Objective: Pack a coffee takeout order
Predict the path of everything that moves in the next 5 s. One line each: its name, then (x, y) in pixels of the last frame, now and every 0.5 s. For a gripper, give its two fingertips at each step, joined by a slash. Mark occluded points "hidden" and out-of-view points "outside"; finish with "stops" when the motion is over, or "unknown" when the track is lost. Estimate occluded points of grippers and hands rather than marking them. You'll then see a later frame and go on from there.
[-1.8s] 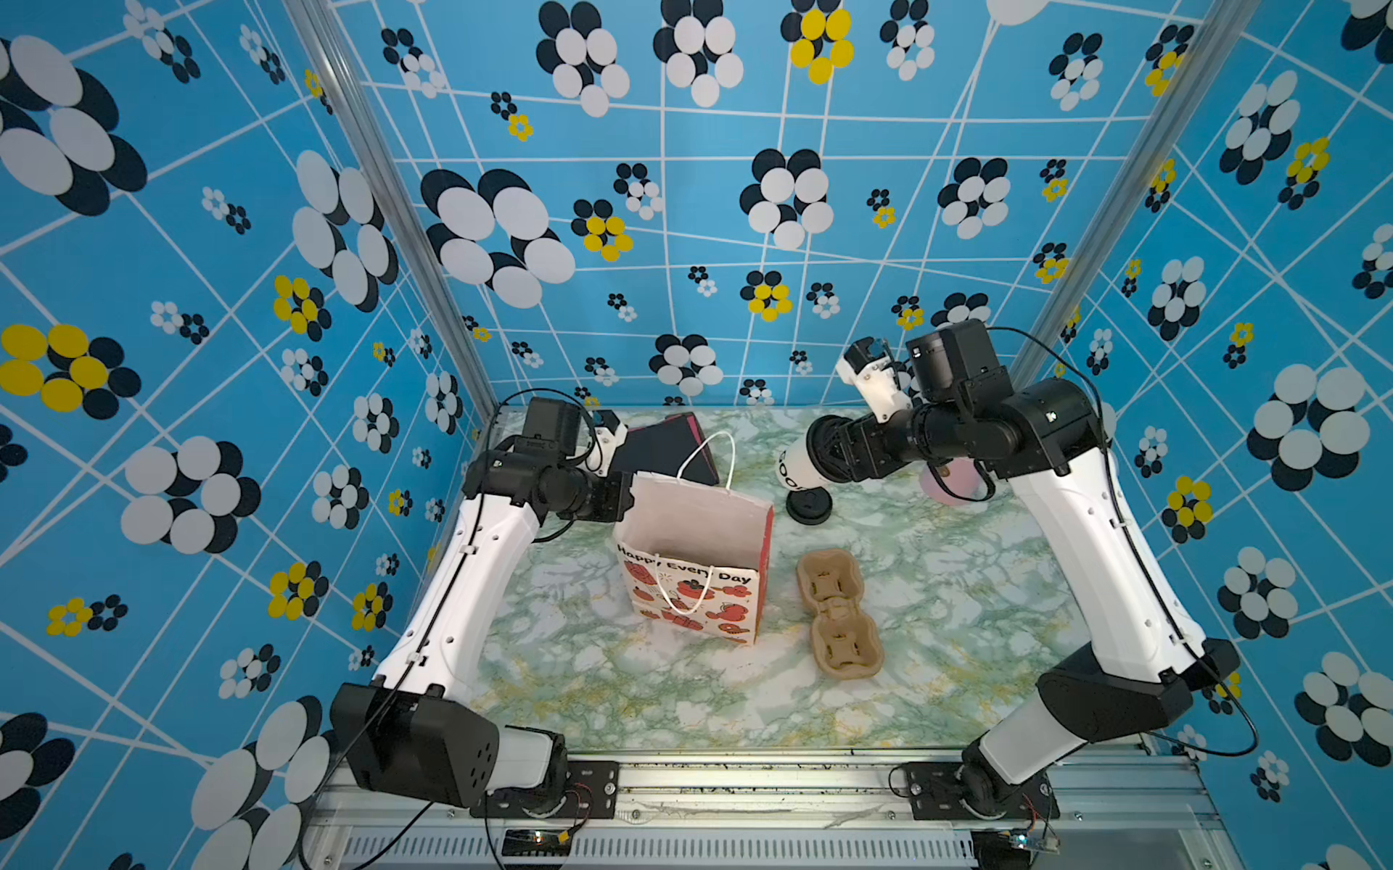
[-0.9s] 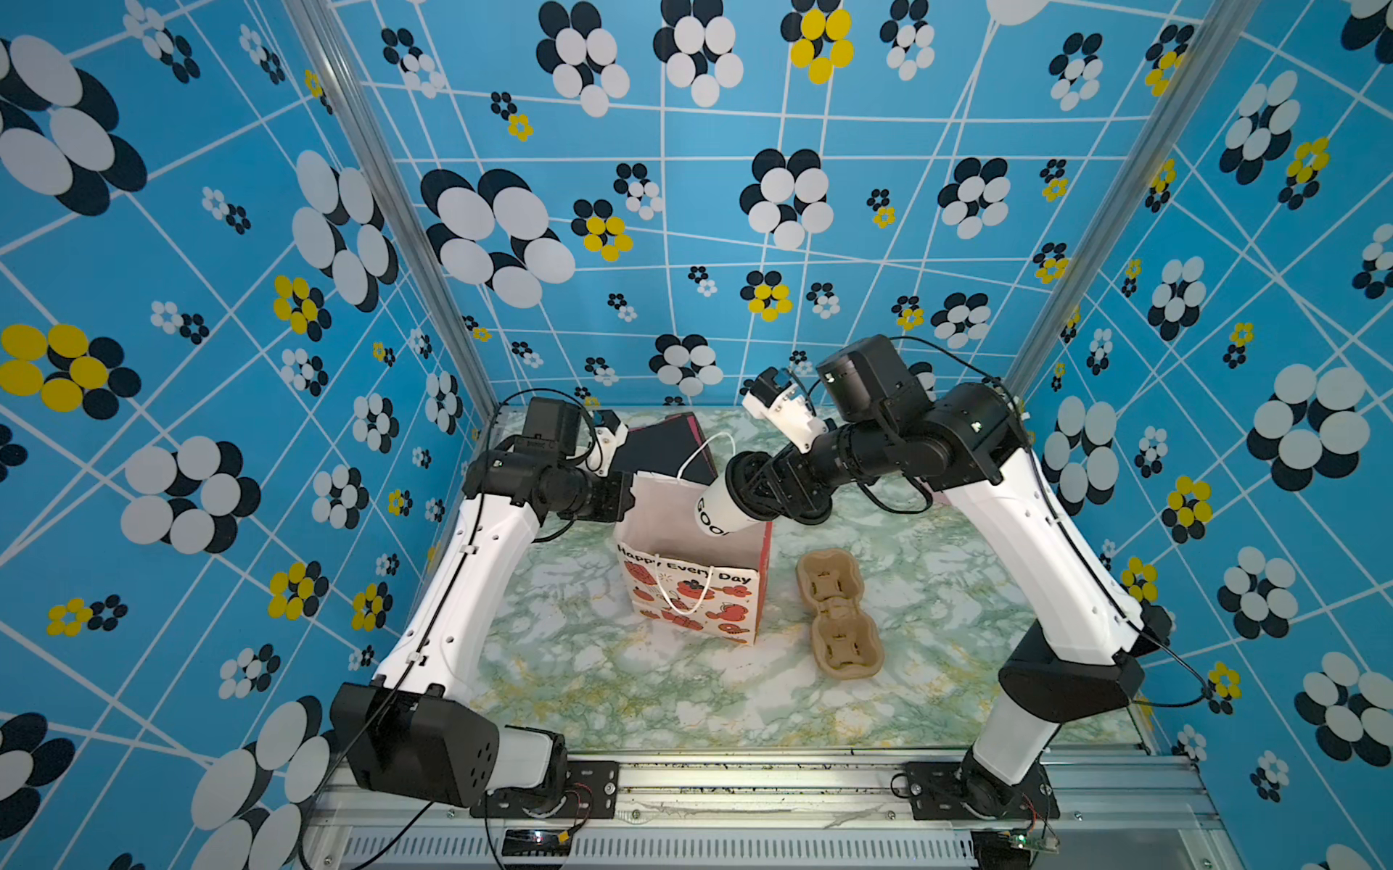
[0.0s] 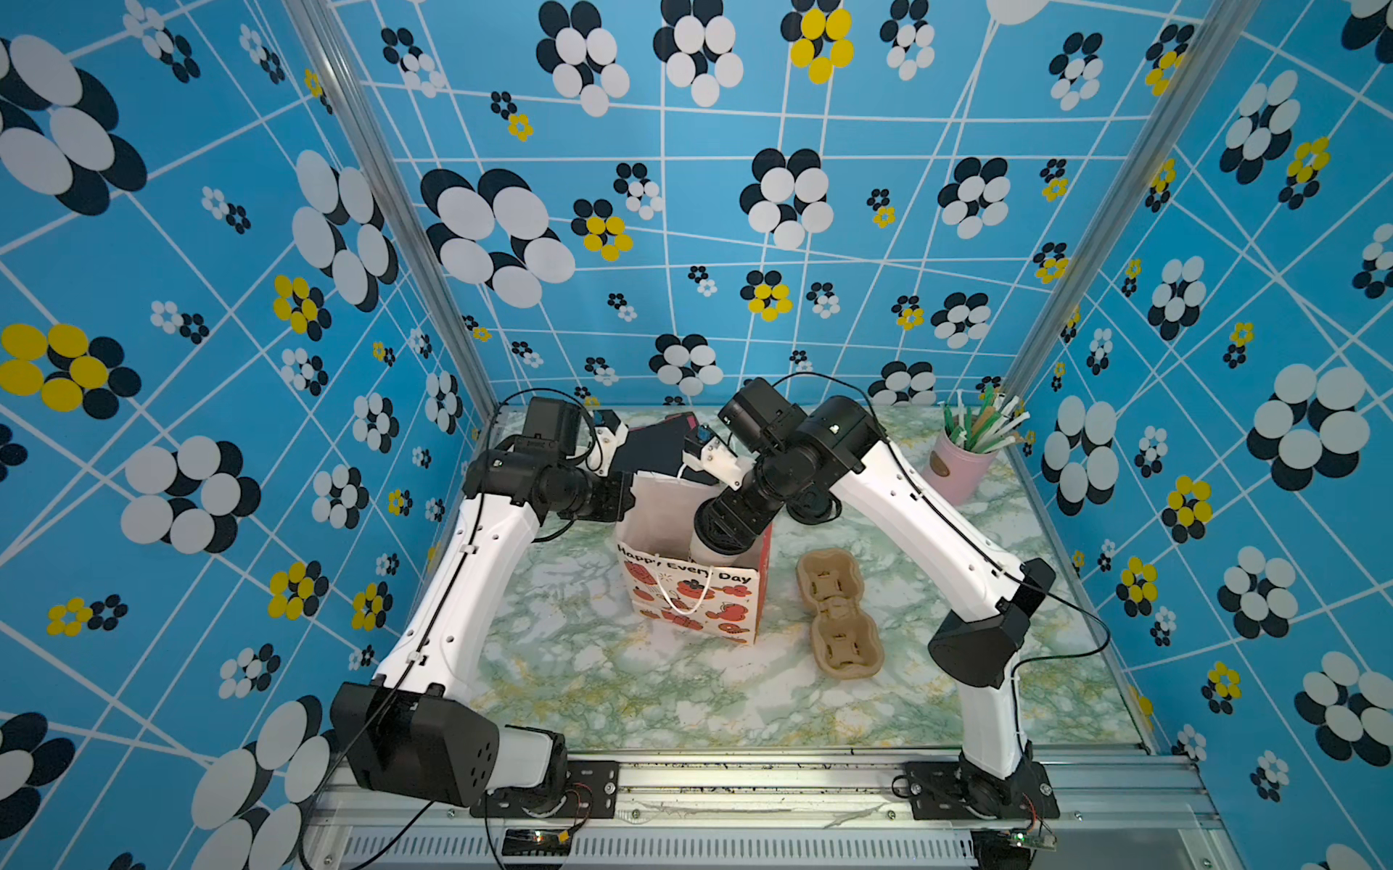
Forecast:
white coffee cup with black lid: (718, 535) (724, 548) (729, 561) (734, 570) stops
robot's left gripper: (634, 499)/(634, 499) (634, 499)/(634, 499) (634, 499)/(634, 499) (634, 499)/(634, 499) (634, 499)/(634, 499) (633, 500)/(633, 500) (635, 501)/(635, 501) (635, 502)/(635, 502) (628, 499)/(643, 500) (611, 472)/(654, 477) (606, 470)/(659, 481)
robot's right gripper: (714, 536)/(739, 507) (716, 547)/(740, 517) (719, 562)/(739, 531) (720, 577)/(738, 546) (721, 578)/(738, 546) (717, 579)/(737, 542) (704, 564)/(732, 516) (692, 529)/(724, 479) (758, 468)/(806, 421) (900, 422)/(962, 408) (959, 420)/(1002, 419)

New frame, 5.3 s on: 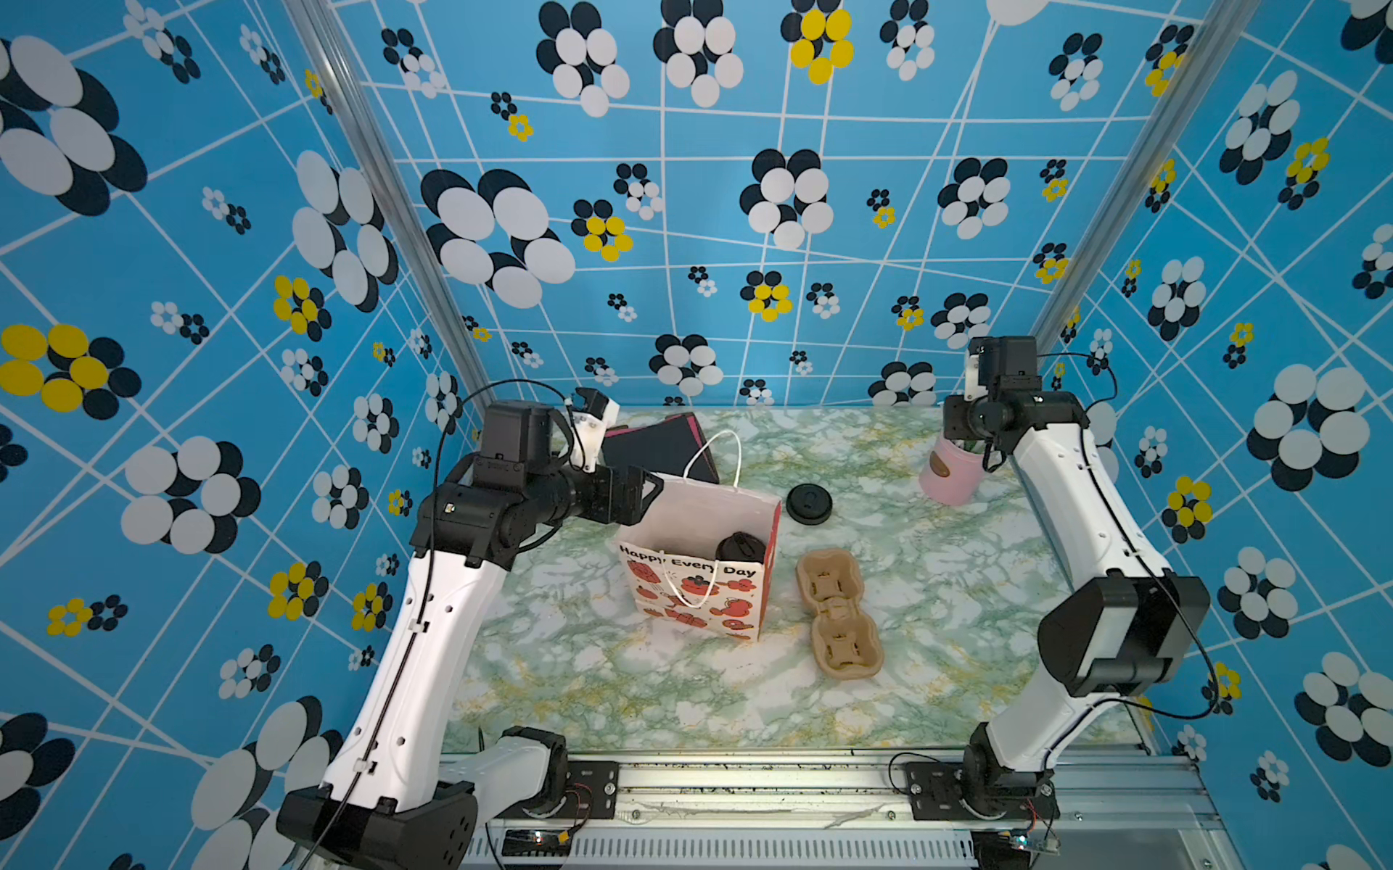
green straw: hidden hidden hidden hidden (964, 426) (969, 388) (904, 365) (807, 391) (750, 460) (723, 515) (710, 545)
robot's right gripper: (953, 417)/(981, 416) (953, 418)/(969, 417) (958, 427)/(962, 426) (963, 423)/(964, 423) (978, 402)/(979, 402) (1001, 376)/(1003, 376) (966, 351)/(968, 351) (856, 380)/(857, 380) (807, 439)/(808, 438) (761, 488)/(762, 487) (726, 513)/(727, 512)

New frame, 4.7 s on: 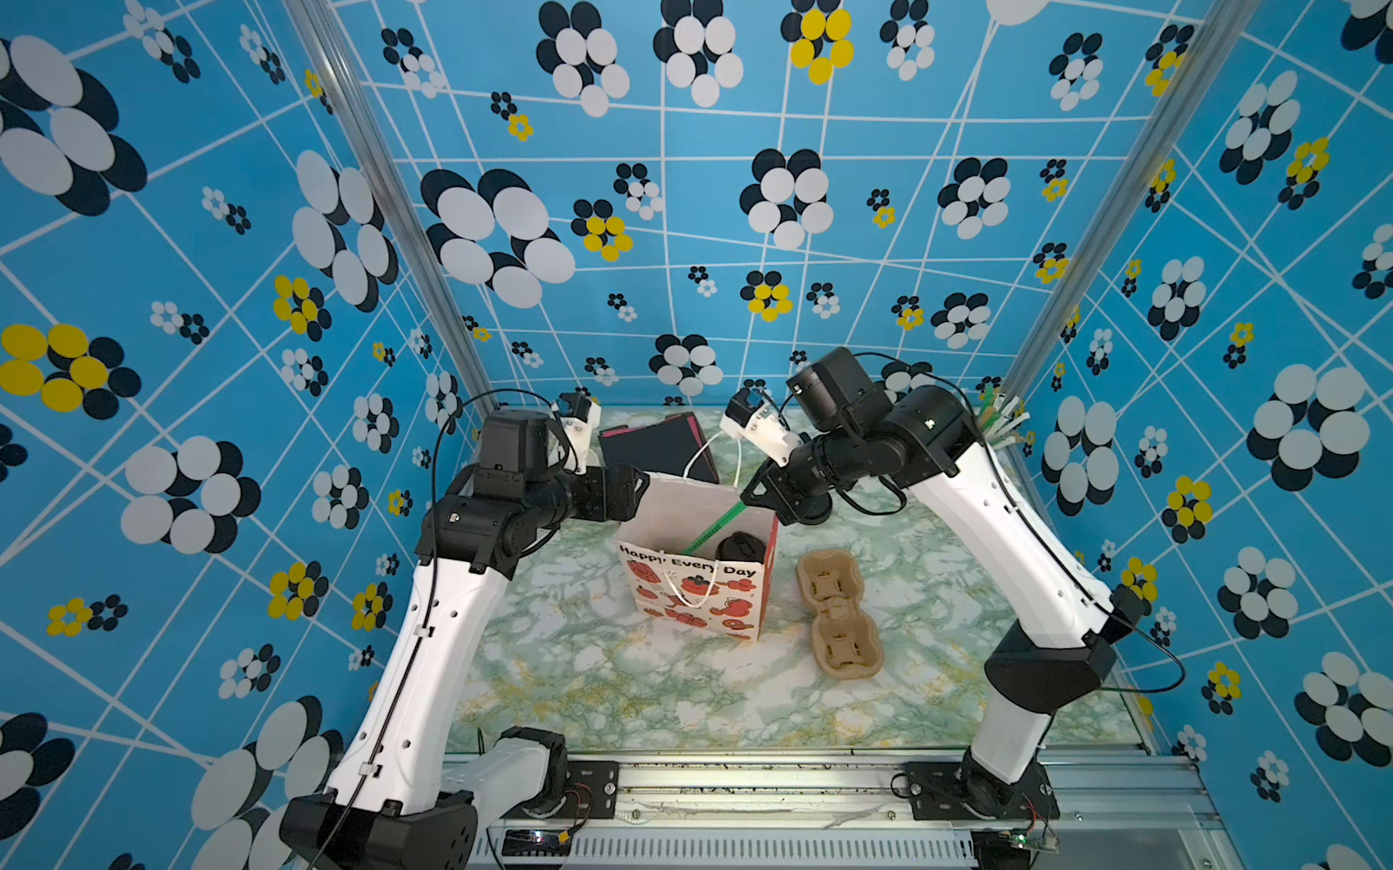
white coffee cup with black lid: (738, 570) (738, 570) (738, 570) (738, 570) (738, 570) (738, 570) (730, 567) (708, 562) (679, 557) stops
green straw: (714, 529) (707, 557) (710, 570) (712, 572) (712, 572) (712, 572) hidden hidden hidden hidden hidden
printed paper bag: (696, 555) (696, 555) (696, 555) (696, 555) (696, 555) (696, 555) (690, 553) (667, 552) (635, 552) stops
robot's left gripper: (592, 472)/(648, 477) (592, 476)/(648, 481) (592, 475)/(648, 480) (592, 475)/(647, 480) (613, 496)/(649, 497) (627, 505)/(639, 505) (625, 508)/(625, 508) (603, 512)/(604, 512) (565, 524)/(565, 524) (555, 529)/(563, 528) (544, 529)/(578, 524)
robot's right gripper: (745, 500)/(746, 499) (718, 523)/(719, 523) (702, 537)/(704, 536) (688, 523)/(711, 496) (738, 487)/(782, 438) (768, 474)/(817, 436) (768, 472)/(816, 439) (760, 473)/(807, 444) (746, 464)/(793, 445) (724, 459)/(759, 450) (714, 458)/(738, 452)

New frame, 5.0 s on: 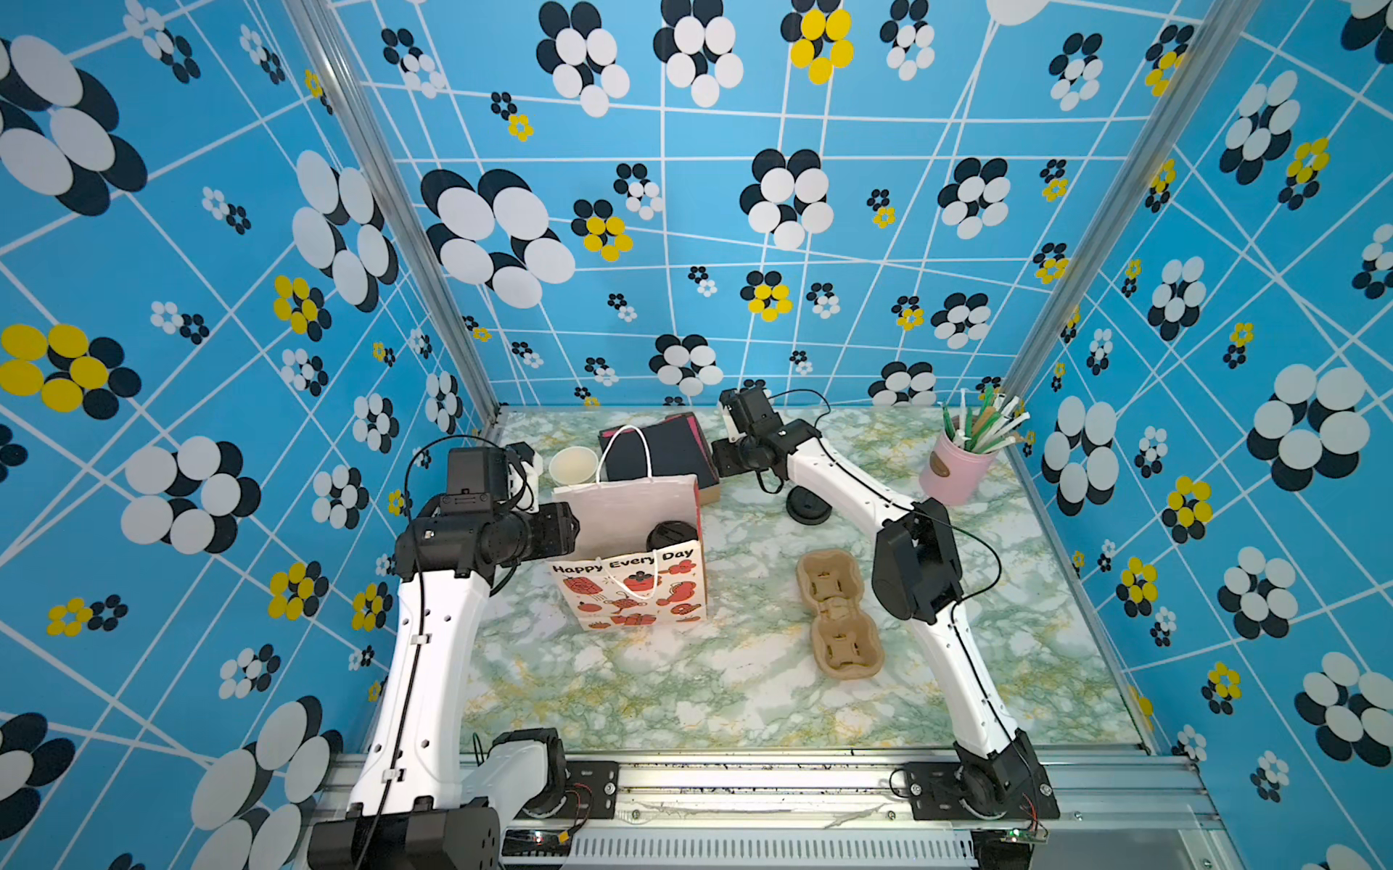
cardboard box of pink napkins: (659, 461) (663, 461) (683, 456) (723, 443) (757, 439) (779, 457) (805, 468) stops
dark navy napkin: (655, 455) (657, 454) (674, 449) (715, 436) (751, 431) (771, 449) (799, 461) stops
black plastic lid: (808, 505) (808, 505) (808, 505) (808, 505) (808, 505) (816, 518) (825, 531) stops
robot's right gripper: (714, 458)/(738, 452) (714, 455)/(722, 453) (729, 448)/(729, 448) (775, 436)/(776, 436) (807, 436)/(808, 436) (826, 456)/(826, 456) (858, 467)/(859, 467) (866, 459)/(884, 458) (831, 454)/(869, 443) (819, 488)/(848, 461) (808, 511)/(829, 479)

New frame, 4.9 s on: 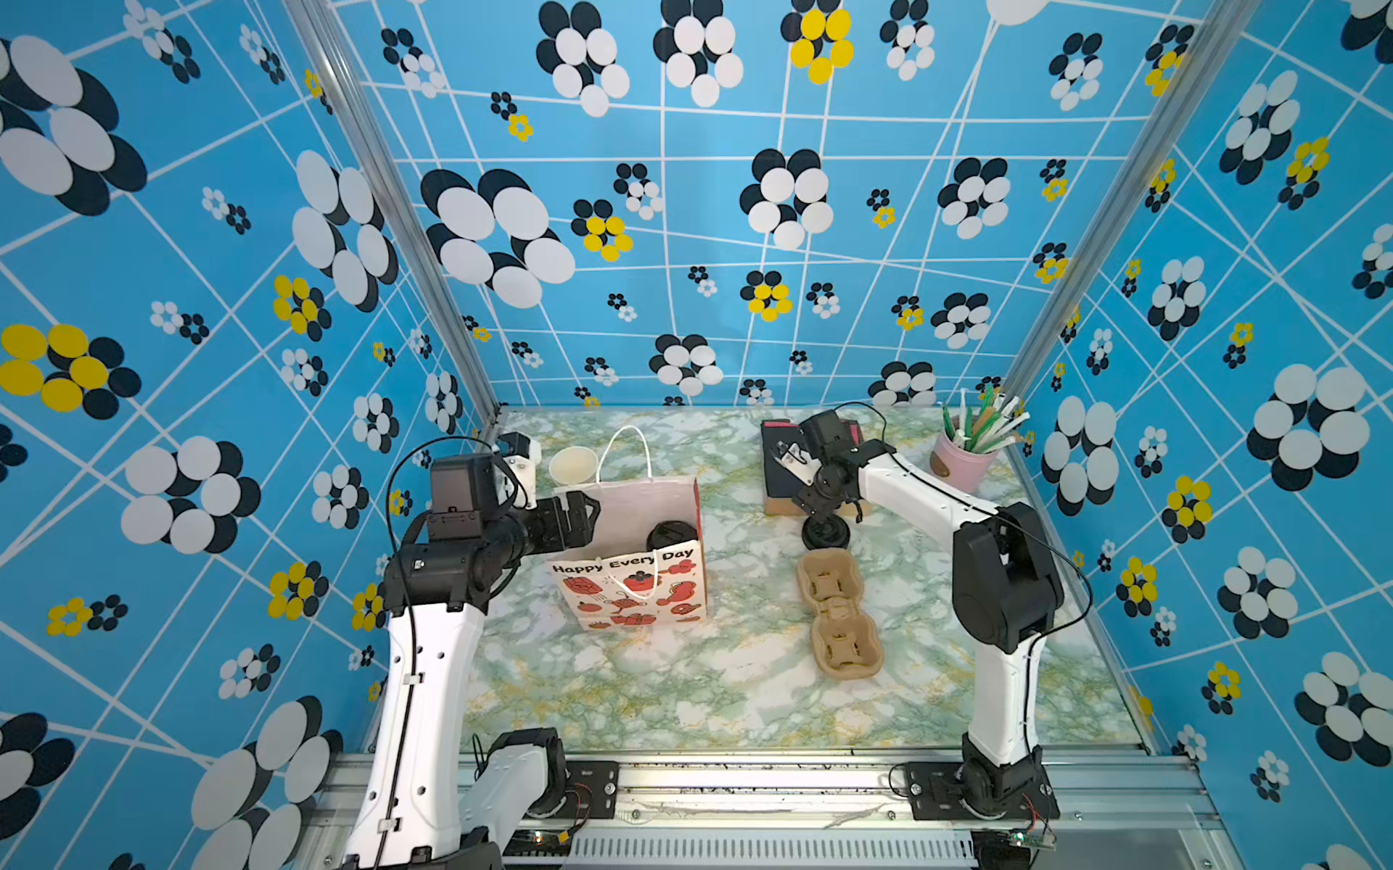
robot's right gripper: (808, 505)/(831, 474) (813, 508)/(827, 487) (812, 493)/(820, 484) (804, 481)/(816, 469) (794, 489)/(809, 473) (785, 486)/(802, 469) (787, 502)/(808, 479) (792, 490)/(804, 477) (789, 472)/(801, 461) stops

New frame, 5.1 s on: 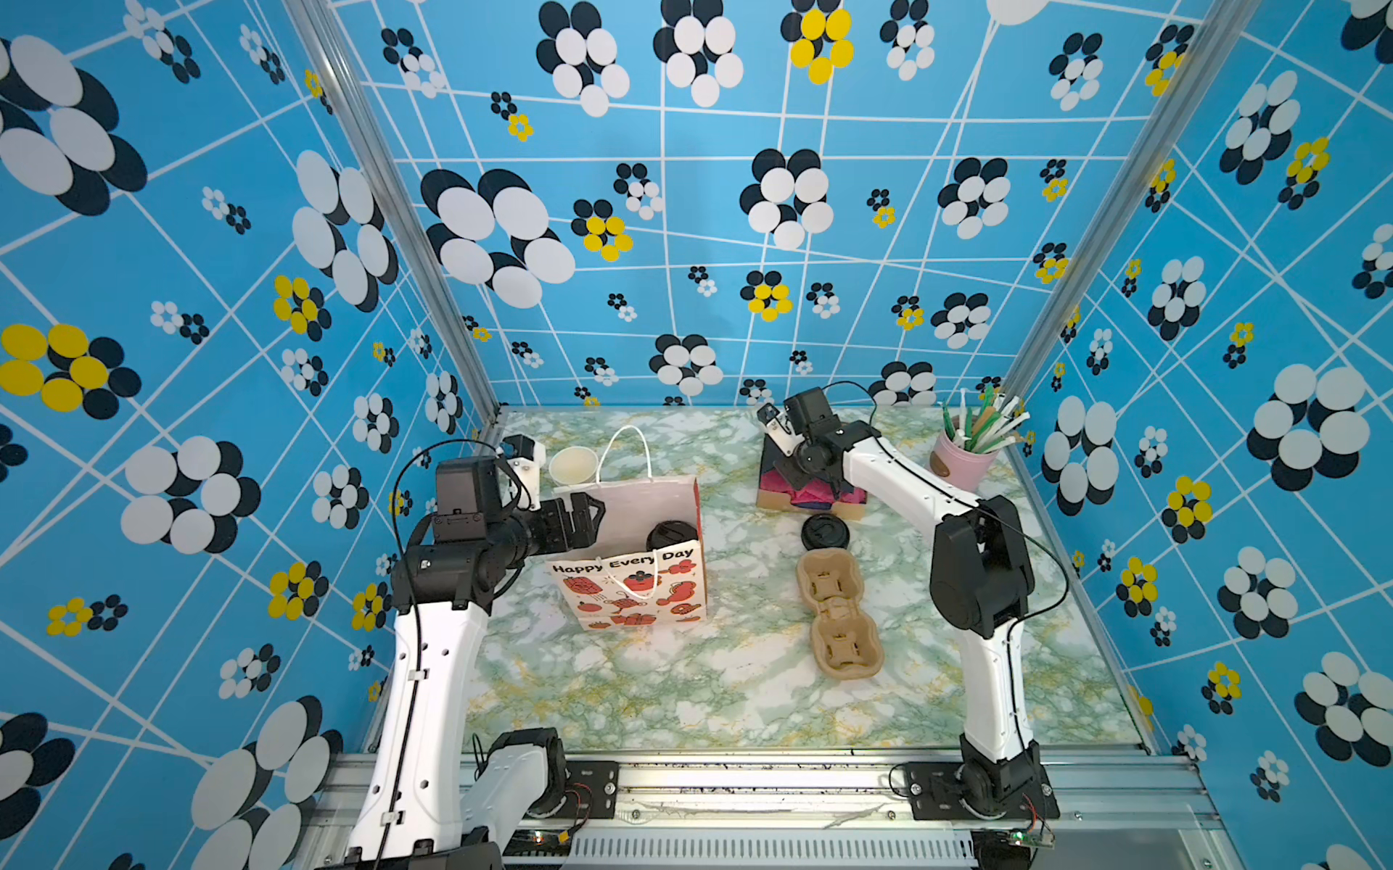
dark navy napkin: (803, 457) (803, 458) (805, 456) (818, 434) (832, 413) (821, 418) (795, 450) (790, 474) (796, 465) (803, 447) (801, 452)
robot's right gripper: (792, 461)/(793, 461) (784, 450)/(785, 450) (796, 443)/(797, 443) (817, 436)/(818, 436) (830, 420)/(831, 419) (851, 377)/(852, 376) (784, 463)/(785, 463) (768, 486)/(769, 486) (794, 455)/(795, 455) (799, 425)/(800, 424) (793, 435)/(797, 432)

